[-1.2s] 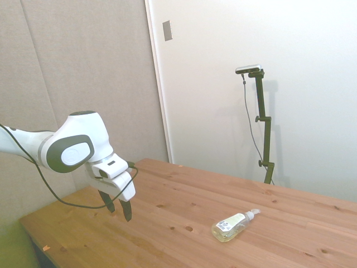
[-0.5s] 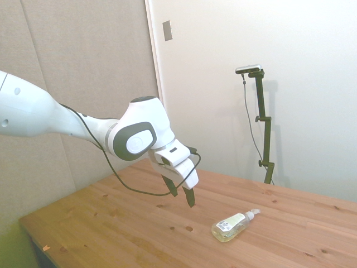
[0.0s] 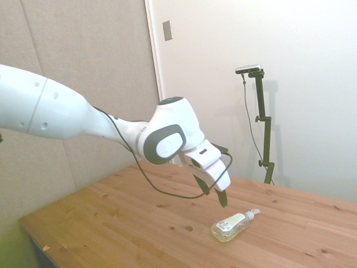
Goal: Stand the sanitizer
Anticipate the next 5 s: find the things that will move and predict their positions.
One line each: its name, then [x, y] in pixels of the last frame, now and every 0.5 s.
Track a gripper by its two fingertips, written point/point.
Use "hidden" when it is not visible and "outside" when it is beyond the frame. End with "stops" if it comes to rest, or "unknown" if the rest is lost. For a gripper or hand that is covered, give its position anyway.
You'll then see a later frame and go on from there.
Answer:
clear sanitizer pump bottle: [233, 226] [233, 226] [233, 226] [233, 226] [234, 225] [233, 222] [227, 205] [222, 189] [220, 179] [222, 174] [220, 175]
gripper: [223, 204]/[208, 193] [252, 213]/[237, 201] [260, 222]/[244, 209] [261, 225]/[246, 212] [259, 223]/[250, 214] [257, 218]/[254, 215] [246, 186]/[244, 183] [236, 169]/[234, 167] [234, 162]/[232, 160] [229, 157]/[228, 155] [226, 158]/[225, 157]

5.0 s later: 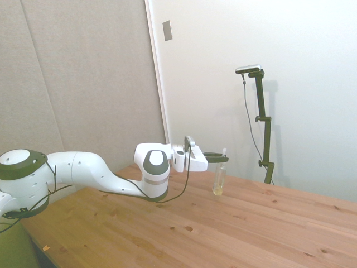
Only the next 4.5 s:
gripper: [226, 158]/[225, 157] [227, 162]/[226, 161] [227, 163]/[226, 162] [226, 162]/[223, 159] [225, 161]/[220, 154] [215, 163]/[209, 157] [194, 171]/[185, 167] [167, 180]/[154, 177] [157, 186]/[143, 182] [146, 195]/[133, 190]

